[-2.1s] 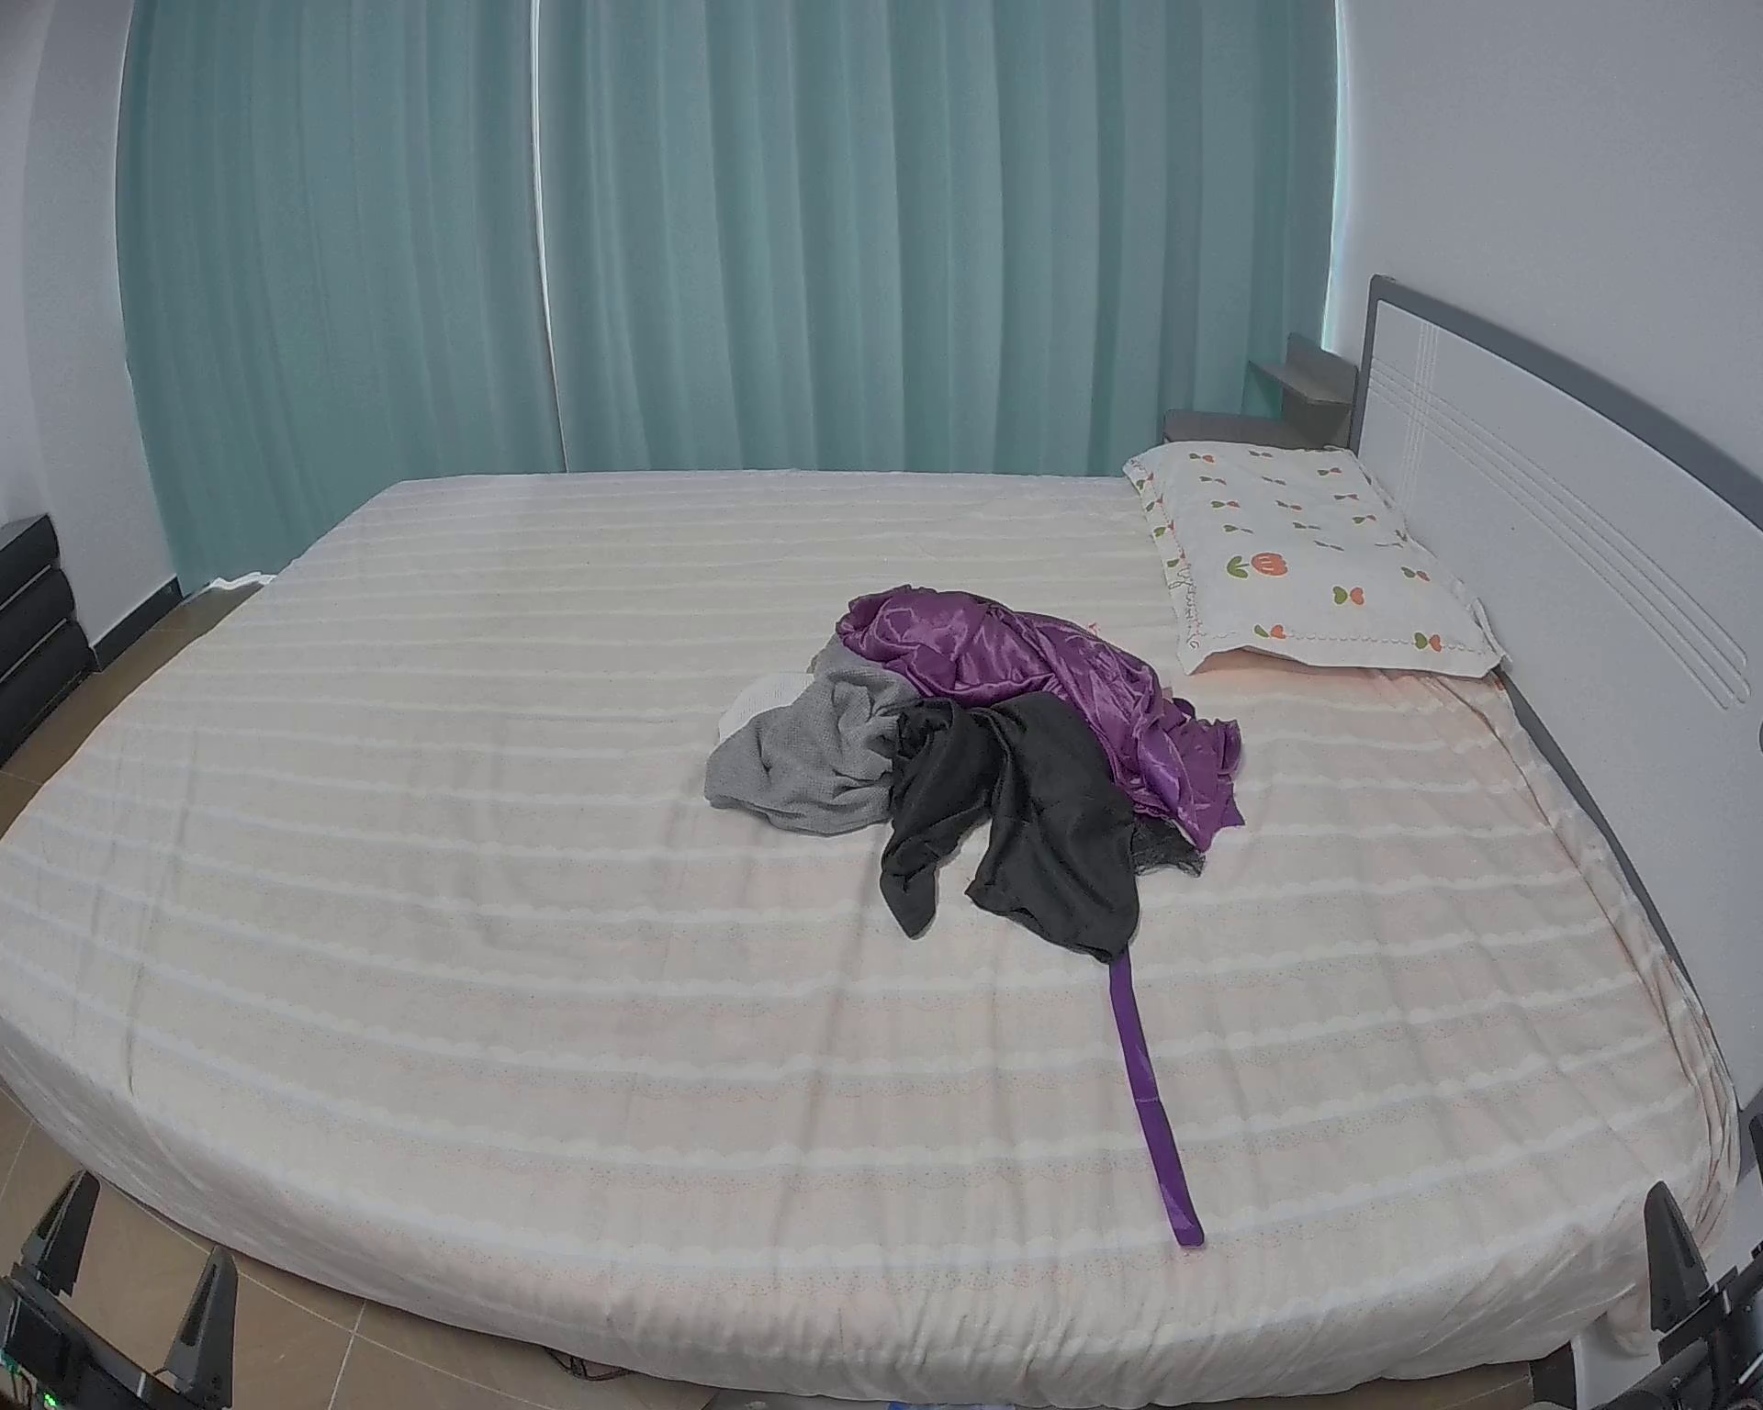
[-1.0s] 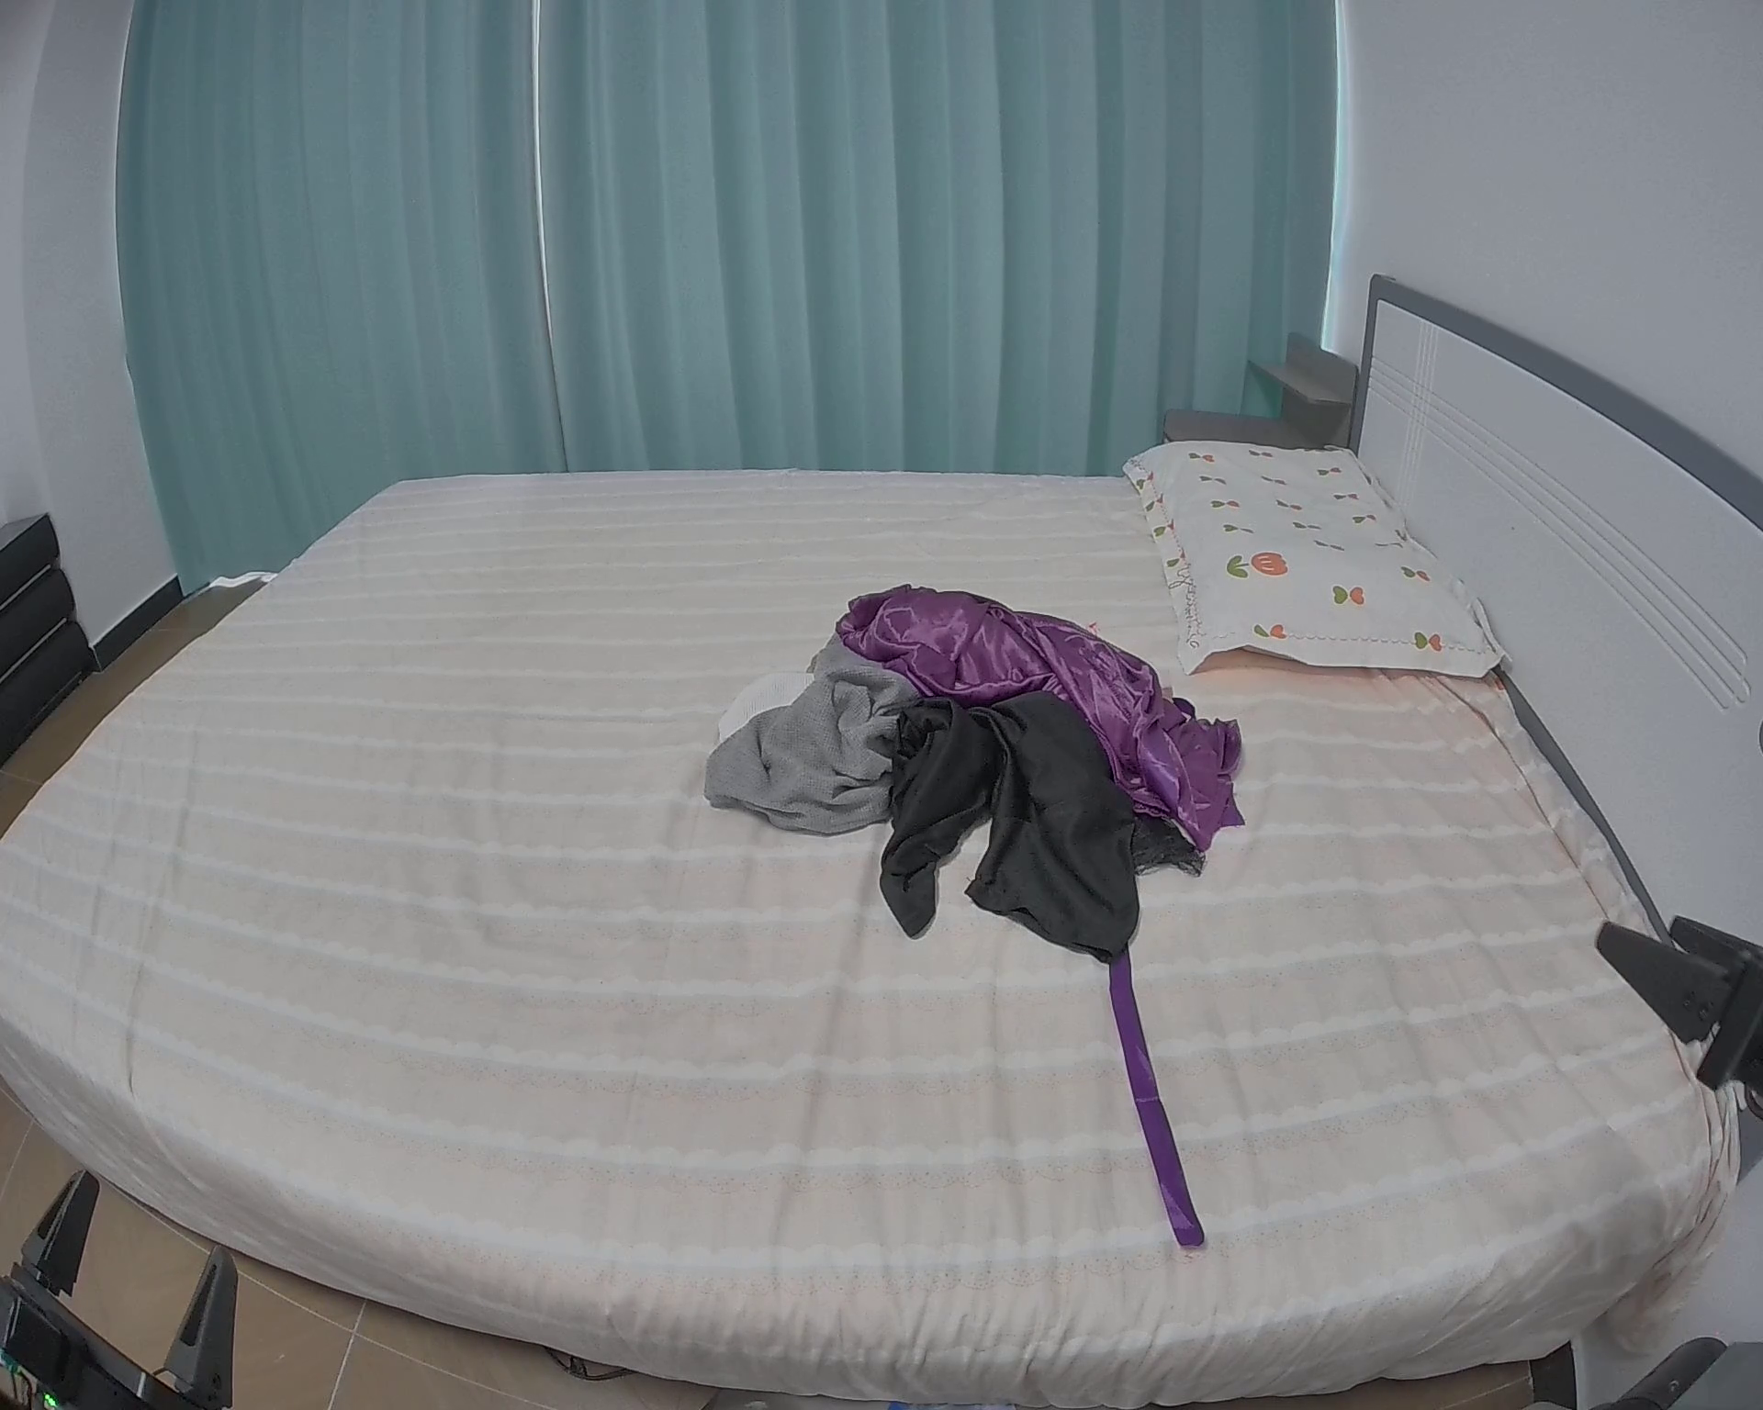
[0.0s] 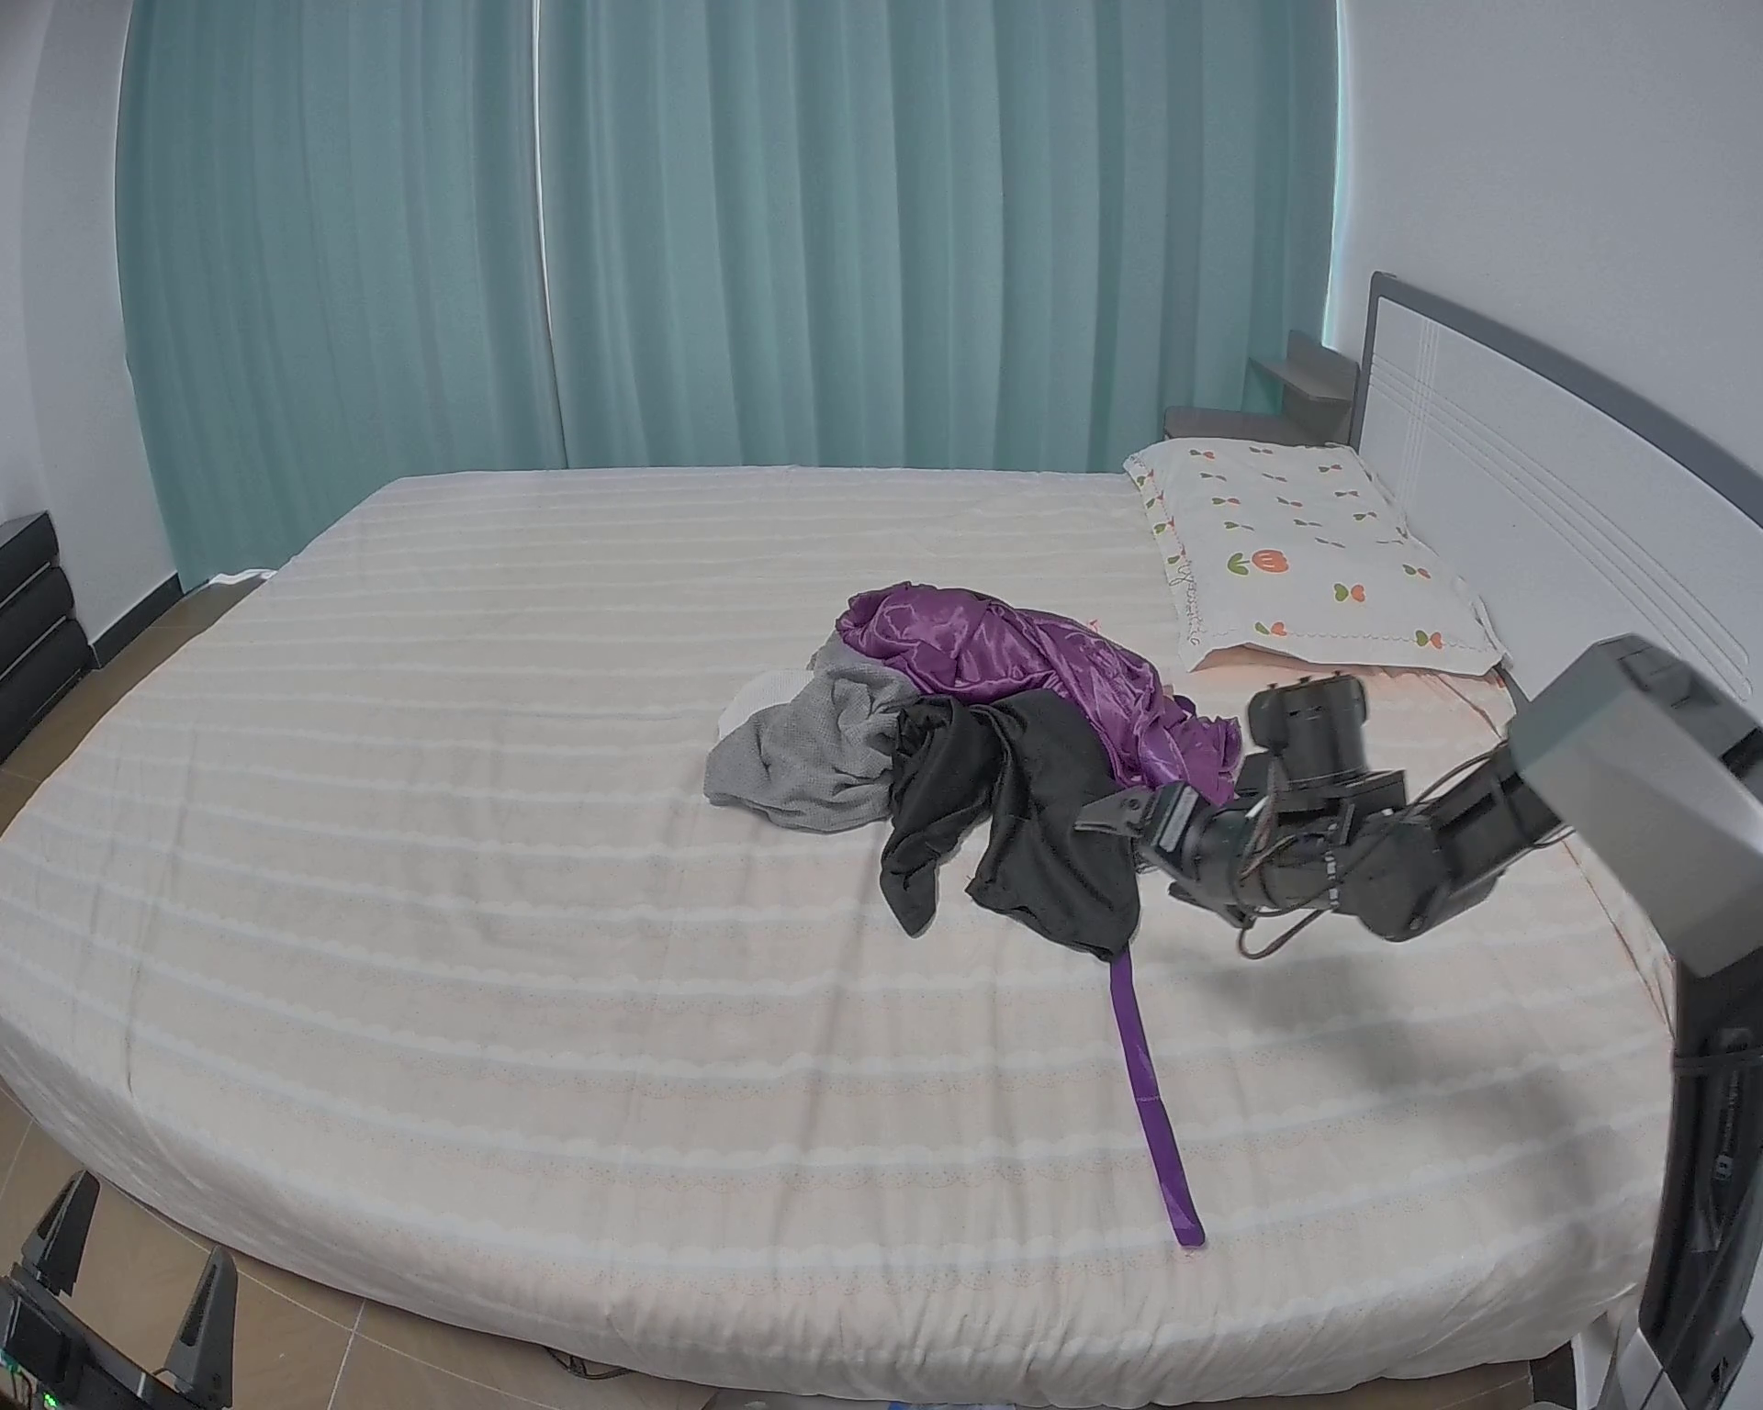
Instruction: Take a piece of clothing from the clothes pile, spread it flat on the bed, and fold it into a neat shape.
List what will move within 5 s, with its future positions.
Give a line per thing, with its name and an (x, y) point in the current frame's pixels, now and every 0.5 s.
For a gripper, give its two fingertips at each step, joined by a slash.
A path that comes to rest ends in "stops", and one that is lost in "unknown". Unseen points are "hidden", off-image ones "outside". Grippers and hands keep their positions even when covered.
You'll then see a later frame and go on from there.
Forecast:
black T-shirt: (1022, 812) (1022, 812) (1017, 804) (1016, 806) (1019, 816) (1023, 838) (1047, 873) (1082, 876) (1079, 883) (1077, 905) (1089, 915)
robot's left gripper: (92, 1176)/(219, 1250) (92, 1176)/(219, 1250) (92, 1176)/(219, 1250) (93, 1176)/(220, 1250) (92, 1176)/(219, 1250) (93, 1176)/(220, 1250) (92, 1175)/(219, 1250) (83, 1170)/(207, 1239) (26, 1070)/(120, 1127) (147, 1076)/(254, 1141) (322, 1073)/(445, 1134)
robot's right gripper: (1087, 823)/(1174, 891) (1013, 917)/(1098, 979) (1020, 844)/(1099, 911) (1058, 889)/(1063, 894) (1083, 933)/(1088, 937) (1105, 883)/(1111, 889) (1104, 727)/(1109, 733) (1137, 650)/(1141, 658) (1129, 670)/(1133, 678) (1135, 715)/(1139, 722) (1156, 740)/(1161, 746)

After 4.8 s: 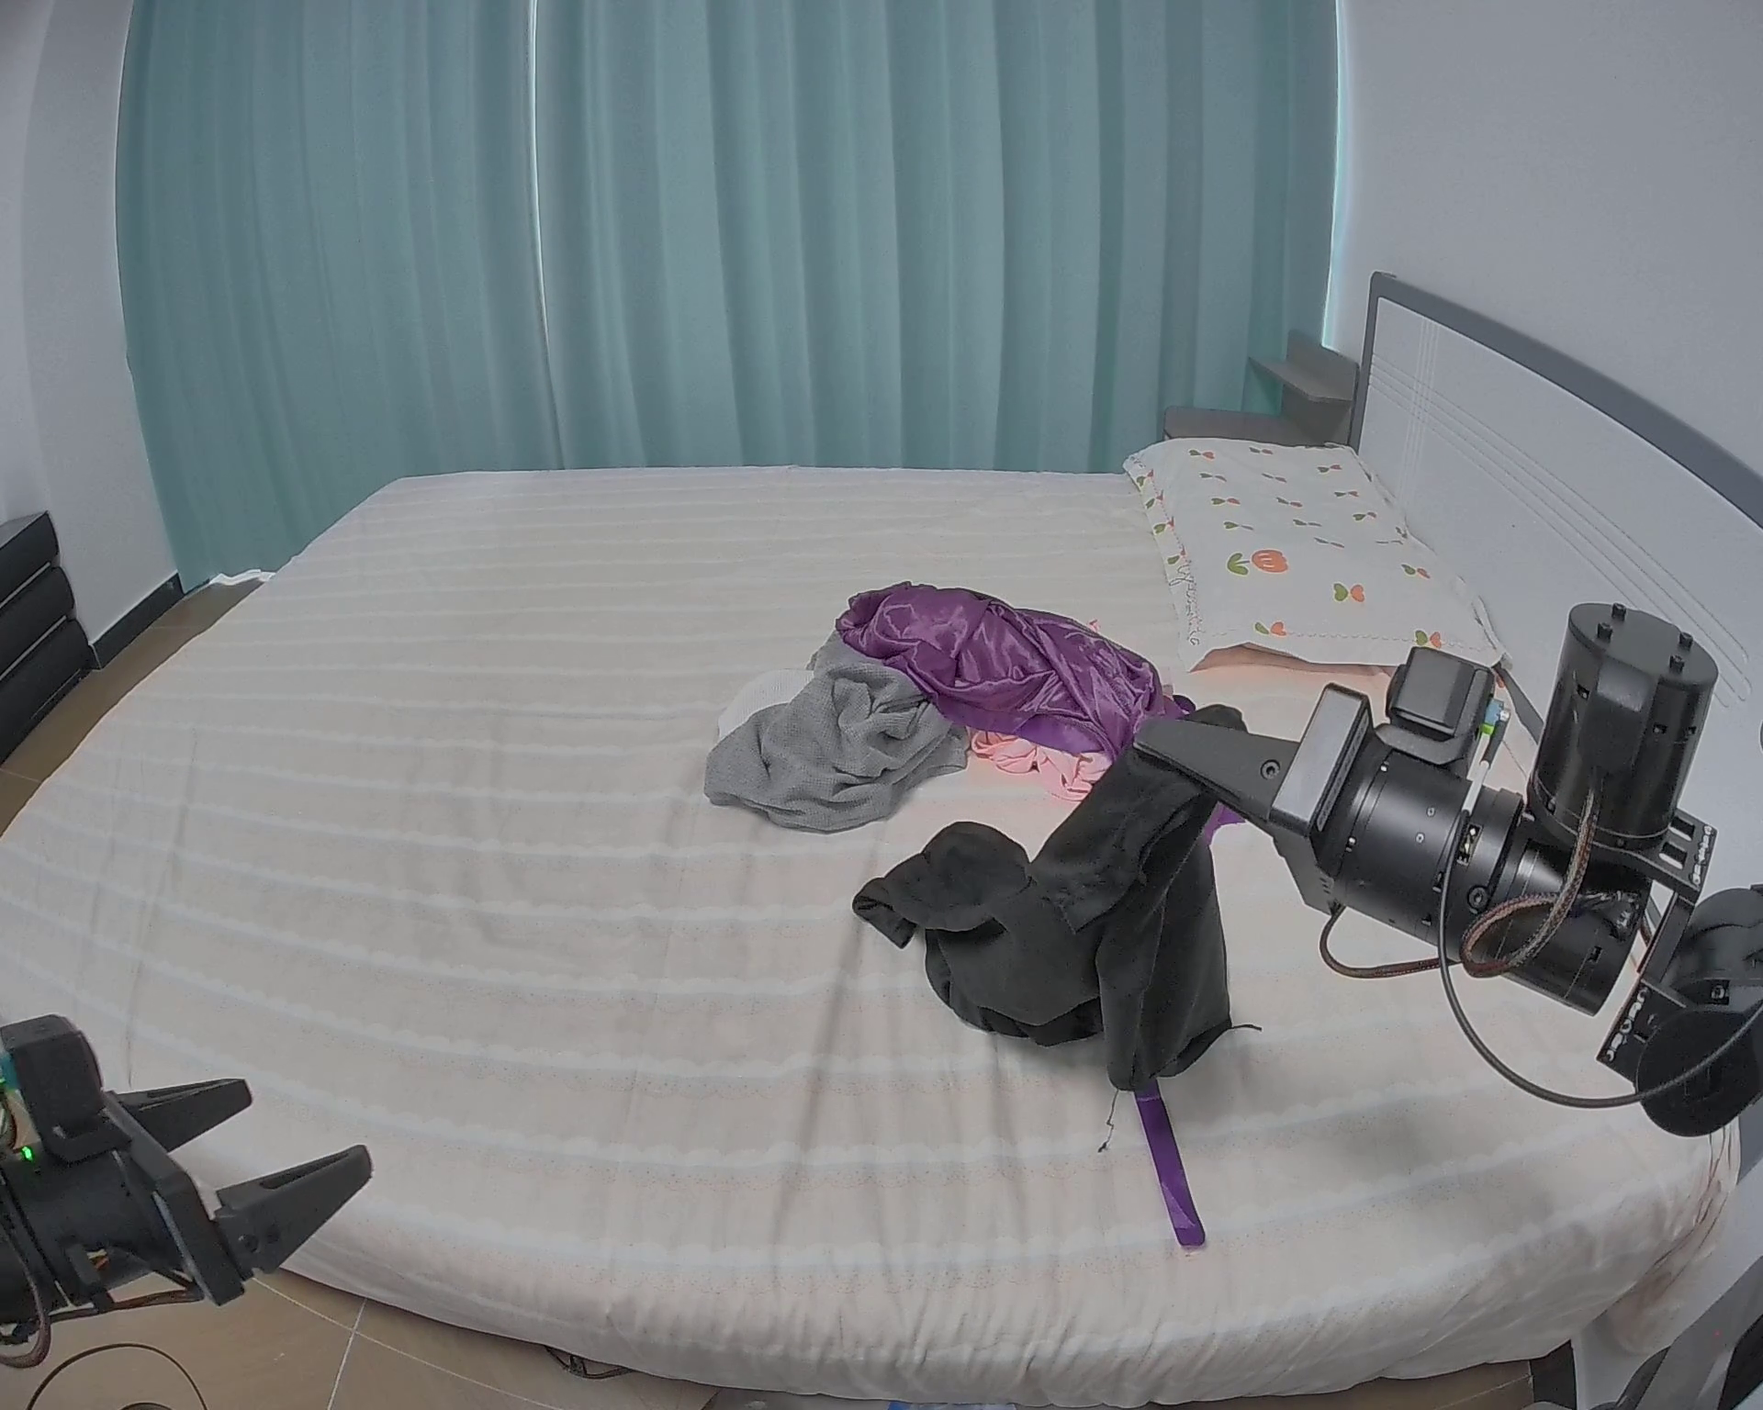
black T-shirt: (1085, 917) (1094, 912) (1096, 903) (1090, 910) (1095, 905) (1082, 897) (1036, 823) (964, 923) (964, 1002) (964, 991) (964, 979)
robot's left gripper: (244, 1089)/(360, 1155) (459, 1051)/(588, 1097) (673, 1007)/(802, 1045) (773, 960)/(896, 983) (821, 936)/(893, 945) (797, 938)/(803, 938) (647, 726)/(655, 724) (526, 844)/(533, 840) (528, 961)/(534, 957) (514, 1000)/(521, 996) (511, 991)/(518, 987)
robot's right gripper: (1149, 736)/(1153, 743) (1172, 724)/(1177, 730) (1182, 717)/(1186, 723) (1172, 724)/(1176, 730) (1192, 693)/(1196, 699) (1221, 688)/(1226, 694) (1281, 484)/(1286, 492) (1281, 700)/(1287, 706) (1273, 853)/(1278, 858) (1292, 881)/(1296, 887) (1293, 887)/(1298, 892)

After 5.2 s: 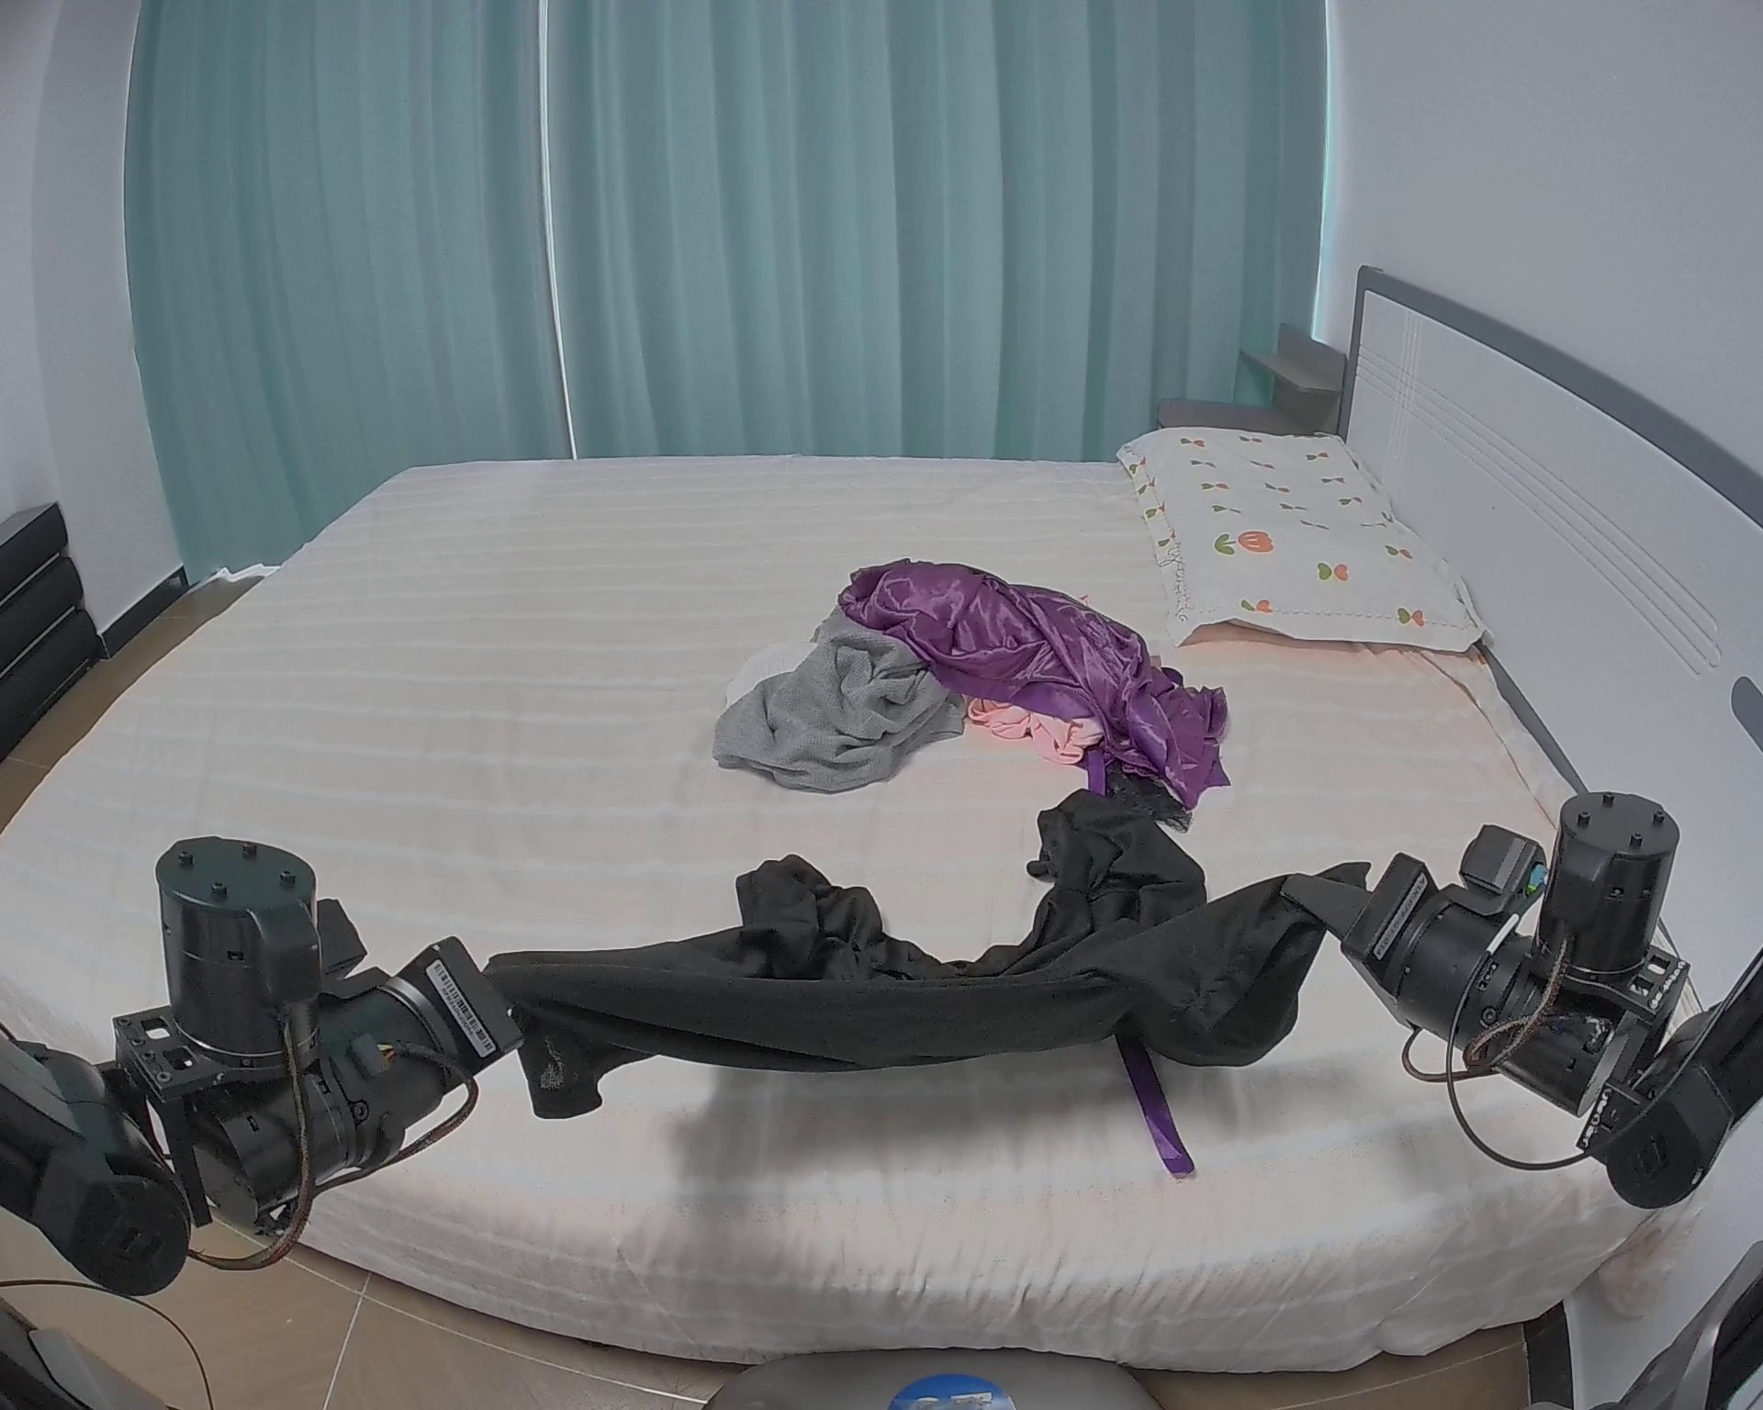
black T-shirt: (964, 975) (981, 989) (999, 1002) (1010, 1016) (1014, 1027) (1016, 1034) (1019, 1041) (1033, 1052) (1046, 968) (1041, 880) (1015, 862)
robot's left gripper: (511, 982)/(517, 978) (504, 970)/(510, 965) (505, 968)/(511, 963) (505, 969)/(511, 965) (505, 969)/(510, 964) (505, 971)/(511, 967) (504, 971)/(510, 967) (500, 989)/(506, 984) (488, 988)/(494, 984) (462, 717)/(468, 710) (608, 638)/(615, 632)
robot's right gripper: (1293, 888)/(1297, 893) (1289, 883)/(1294, 889) (1295, 877)/(1299, 883) (1298, 875)/(1302, 881) (1300, 872)/(1304, 877) (1299, 874)/(1303, 880) (1301, 873)/(1305, 879) (1333, 868)/(1337, 874) (1445, 820)/(1447, 826) (1595, 498)/(1597, 509) (1462, 490)/(1466, 498)

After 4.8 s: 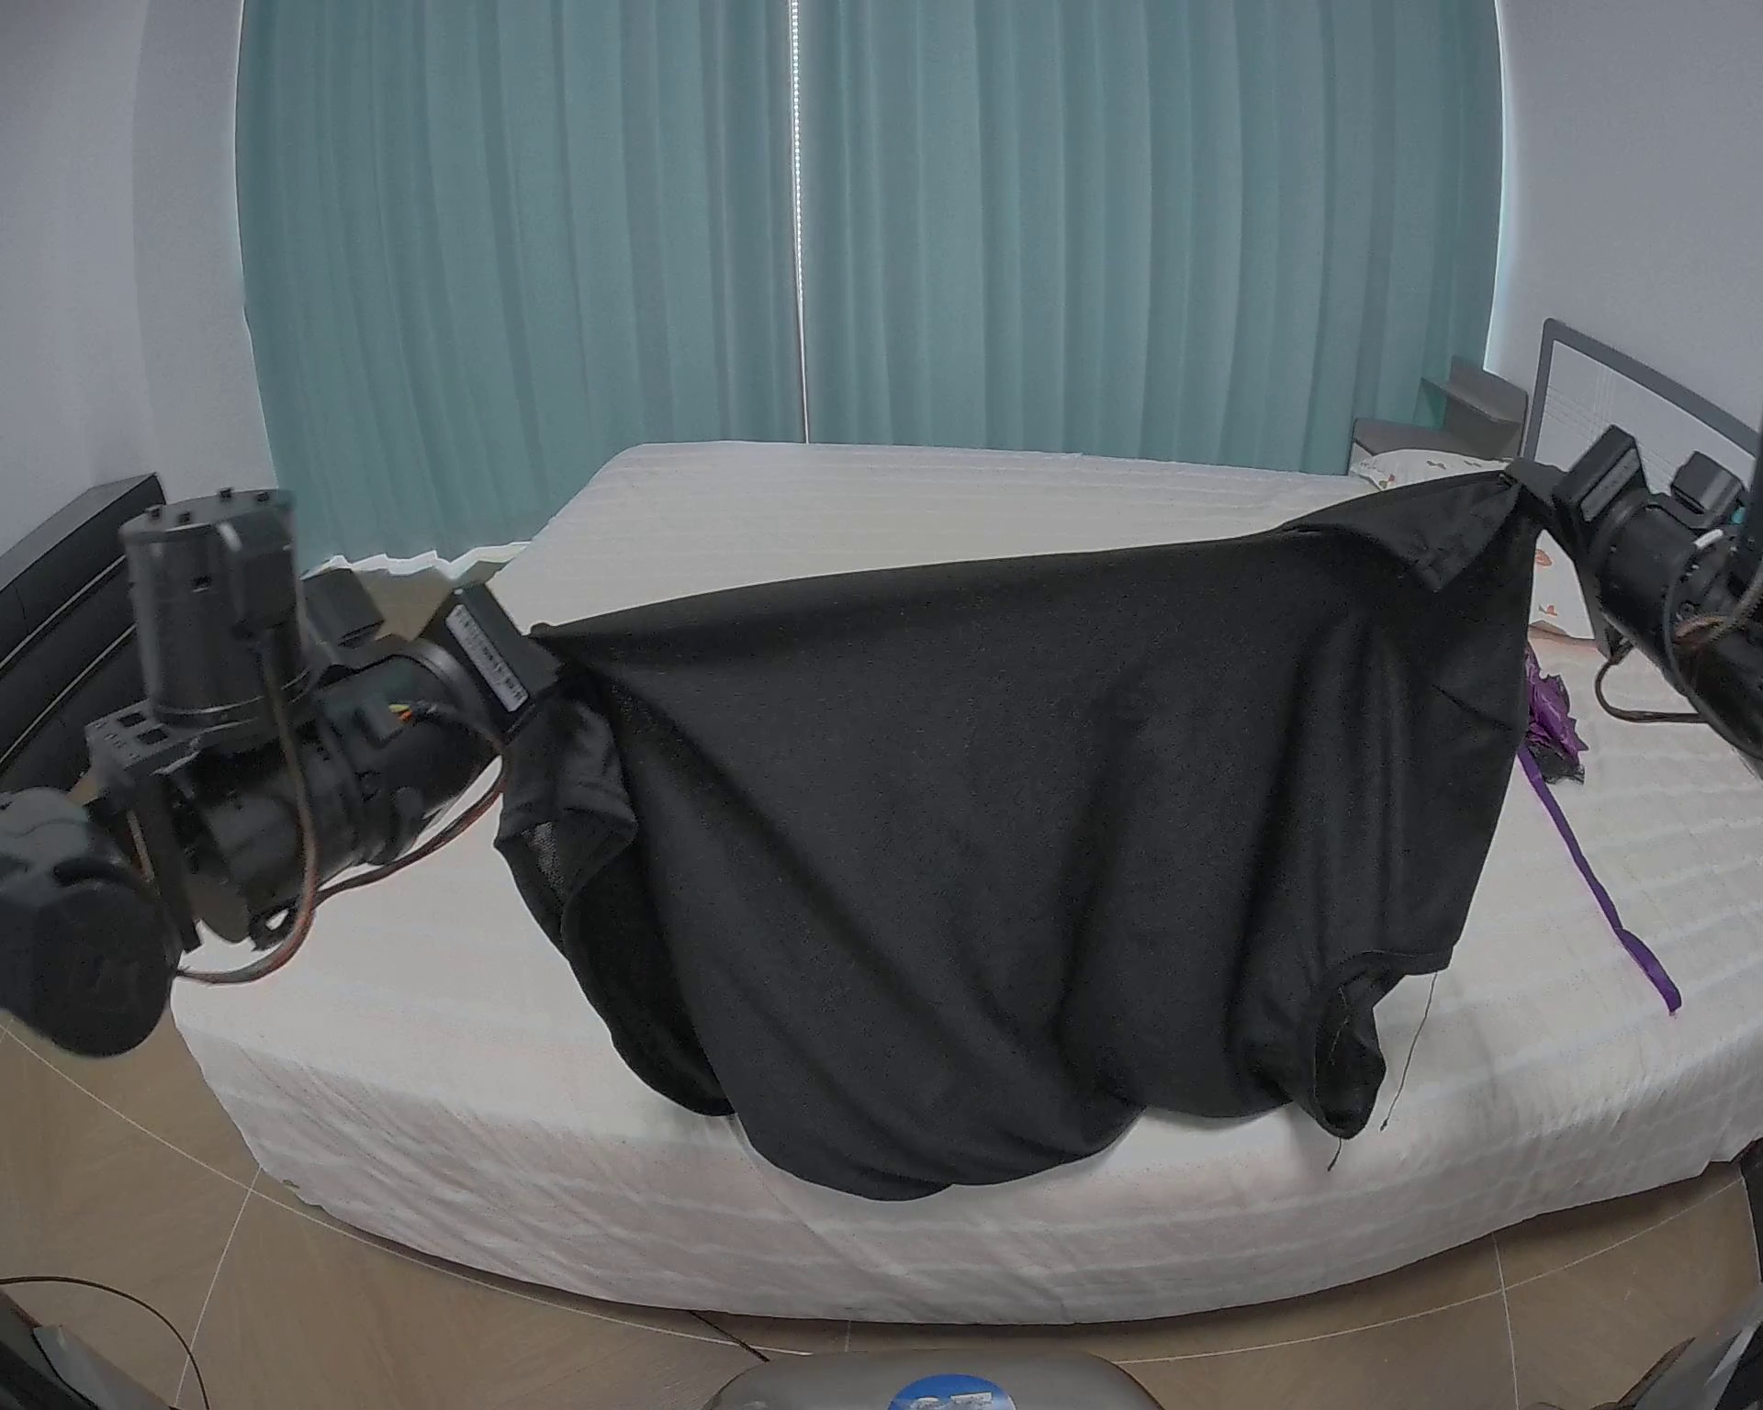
black T-shirt: (1017, 823) (1013, 920) (1009, 1007) (996, 1037) (987, 1054) (989, 1066) (989, 1066) (989, 1066) (987, 1038) (968, 1024) (937, 1018)
robot's left gripper: (553, 651)/(559, 645) (668, 654)/(673, 649) (732, 764)/(737, 760) (701, 855)/(781, 800) (623, 873)/(722, 817) (621, 915)/(720, 851) (560, 1029)/(657, 952) (522, 1087)/(607, 998) (521, 1100)/(604, 1007) stops
robot's right gripper: (1513, 477)/(1517, 486) (1392, 561)/(1397, 568) (1321, 714)/(1326, 719) (1256, 769)/(1316, 842) (1292, 760)/(1342, 847) (1304, 800)/(1351, 891) (1334, 863)/(1379, 958) (1354, 926)/(1397, 1021) (1343, 939)/(1388, 1034) stops

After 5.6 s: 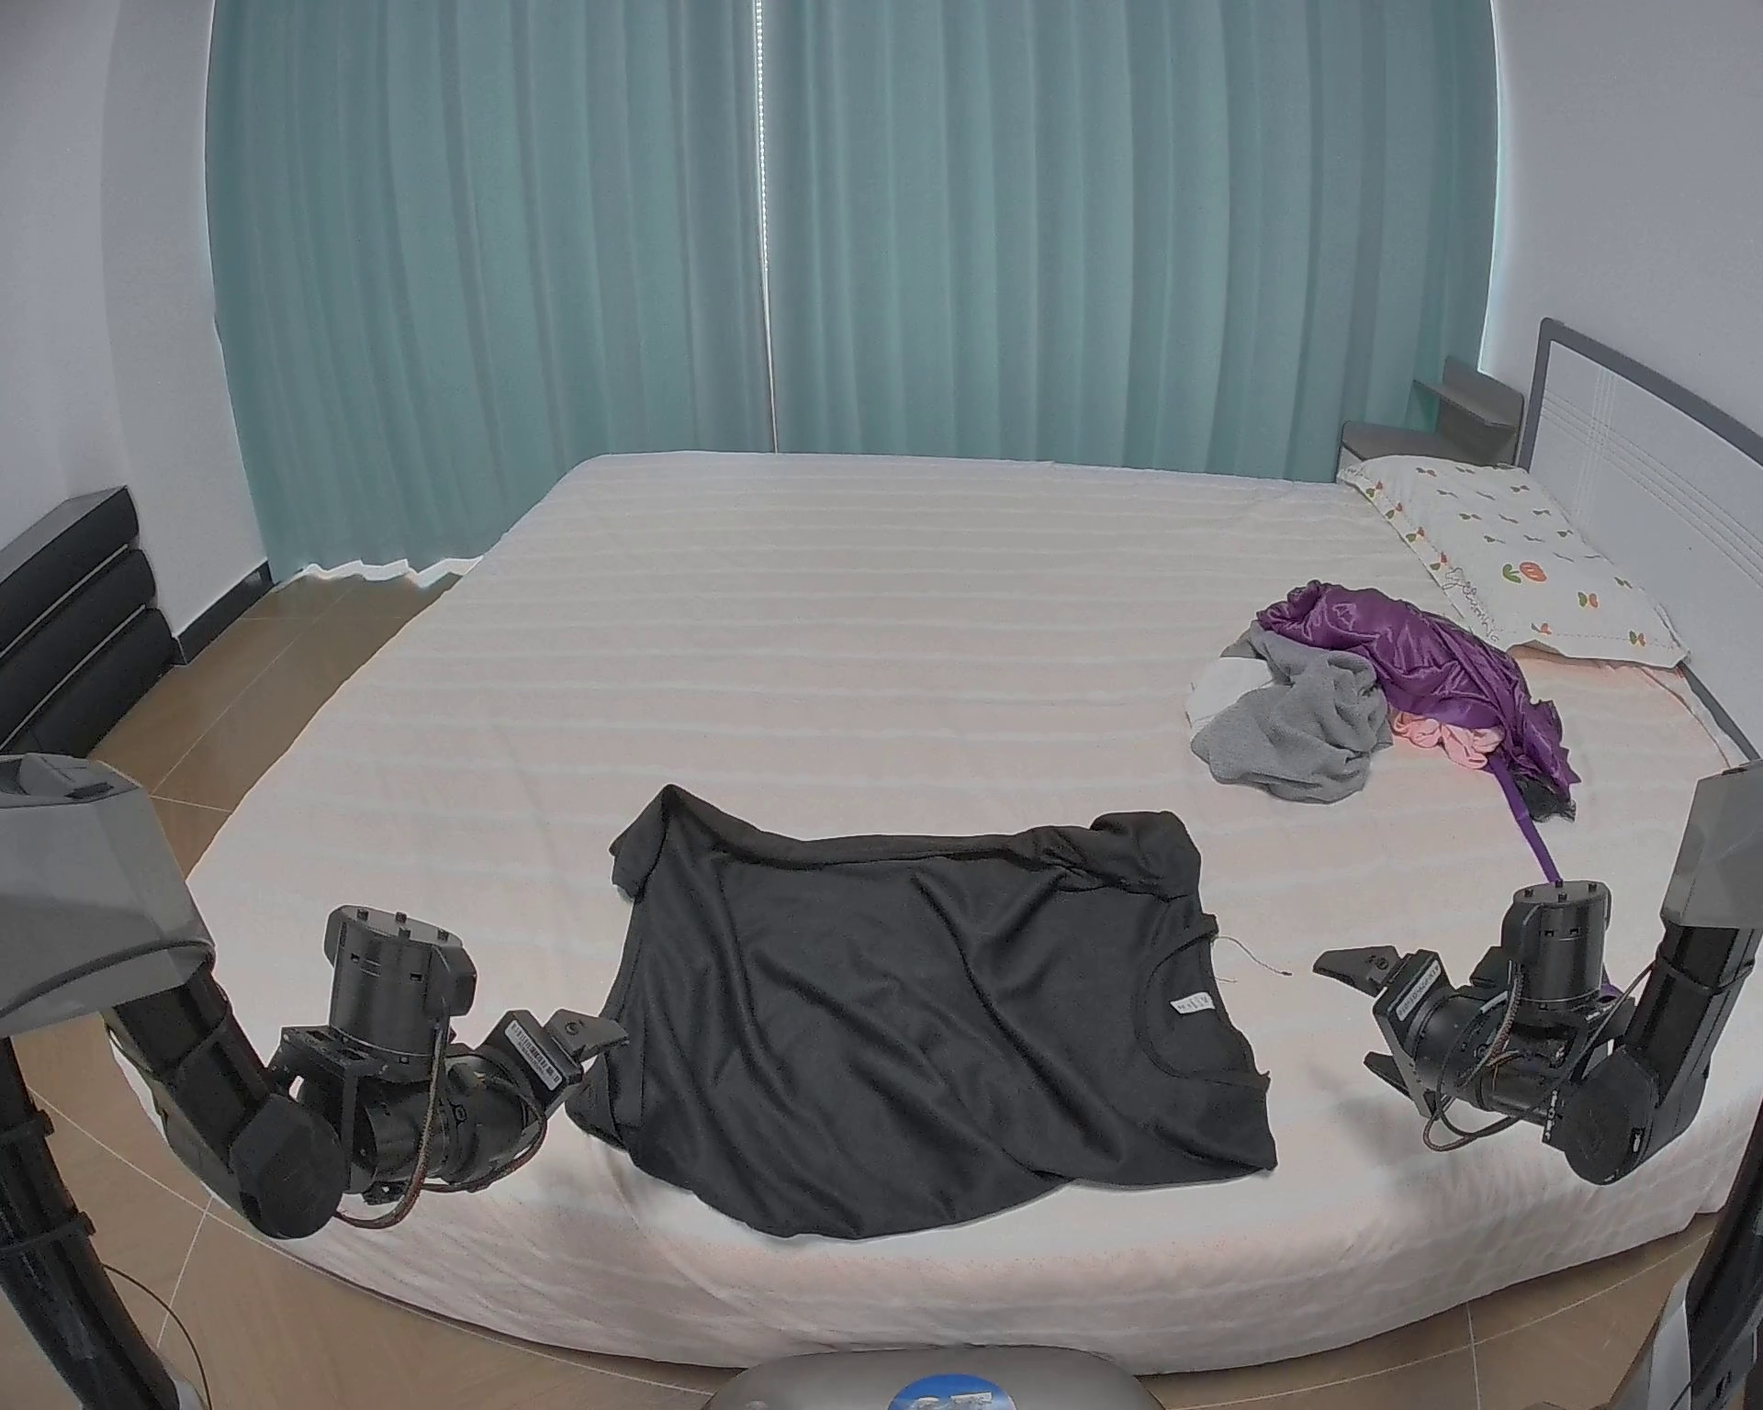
black T-shirt: (901, 1011) (902, 1002) (903, 992) (904, 987) (904, 984) (904, 980) (898, 947) stops
robot's left gripper: (536, 1126)/(618, 1034) (562, 1105)/(652, 1026) (588, 1074)/(593, 1070) (547, 1063)/(553, 1058) (532, 1045)/(537, 1041) (524, 1009)/(529, 1004) (500, 974)/(505, 969) (501, 991)/(505, 985) (503, 1009)/(508, 1004) stops
robot's right gripper: (1322, 966)/(1371, 1058) (1301, 976)/(1353, 1066) (1282, 996)/(1338, 1081) (1226, 1060)/(1301, 1126) (1225, 1054)/(1231, 1059) (1222, 915)/(1226, 919) (1192, 805)/(1196, 809) (1150, 825)/(1222, 891) (1180, 953)/(1261, 1018) (1157, 1004)/(1240, 1074) (1191, 1041)/(1195, 1044)

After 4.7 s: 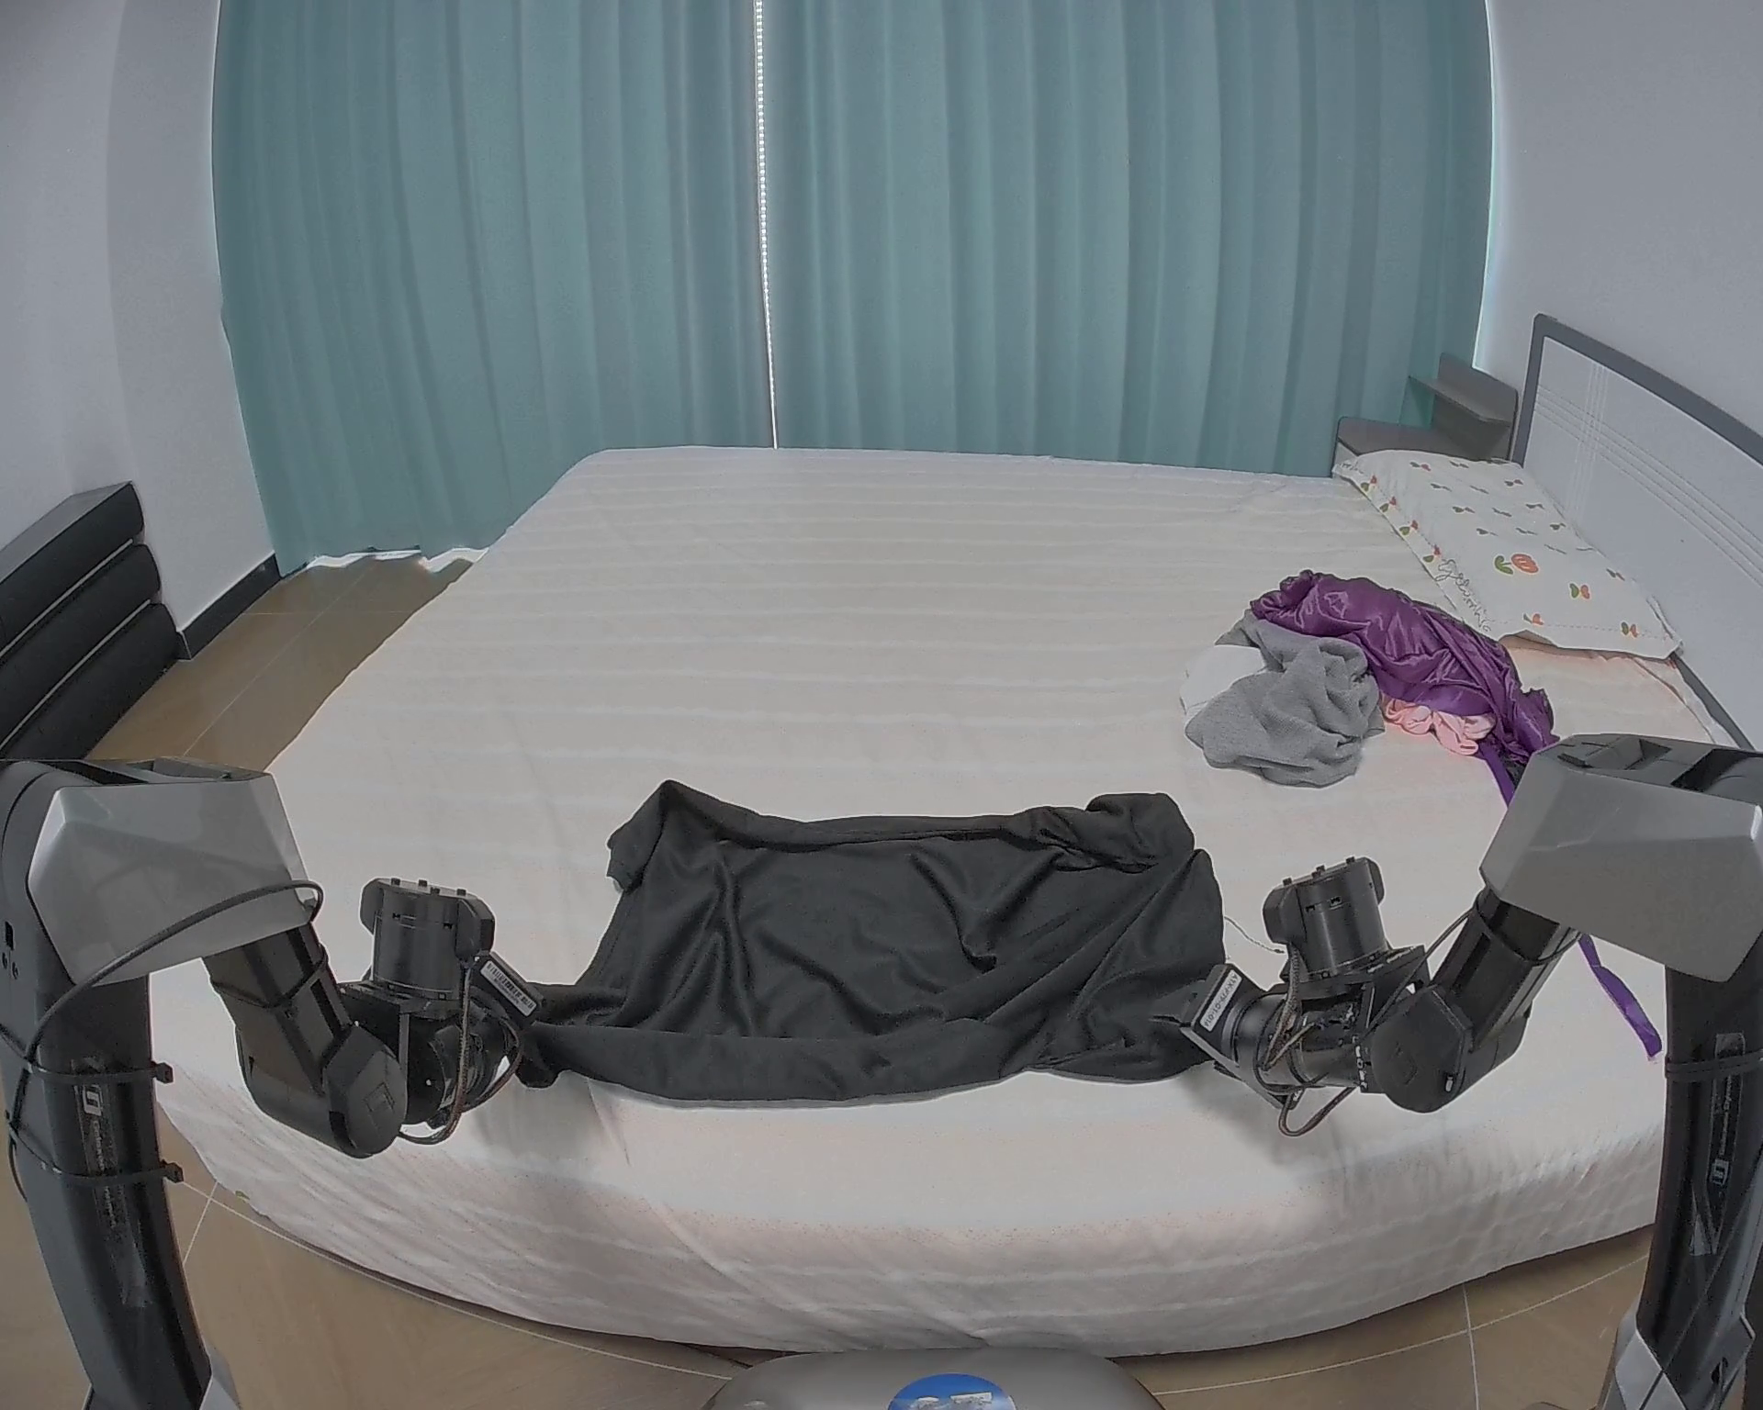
black T-shirt: (892, 953) (897, 954) (901, 956) (902, 974) (901, 994) (907, 1006) (917, 1016) stops
robot's left gripper: (503, 1014)/(507, 1009) (502, 1012)/(506, 1007) (498, 1012)/(502, 1007) (487, 1030)/(493, 1025) (487, 1058)/(493, 1054) (488, 1066)/(494, 1062) (488, 1066)/(494, 1063) (488, 1067)/(494, 1063) (484, 1075)/(491, 1071) (445, 1096)/(533, 1048) (437, 1078)/(537, 1018)
robot's right gripper: (1160, 1013)/(1222, 1063) (1195, 1041)/(1199, 1044) (1244, 1052)/(1249, 1056) (1281, 1084)/(1286, 1088) (1285, 1136)/(1290, 1139) (1254, 1143)/(1286, 1162) (1213, 1104)/(1311, 1164) (1218, 1070)/(1313, 1134) (1235, 1049)/(1326, 1115) stops

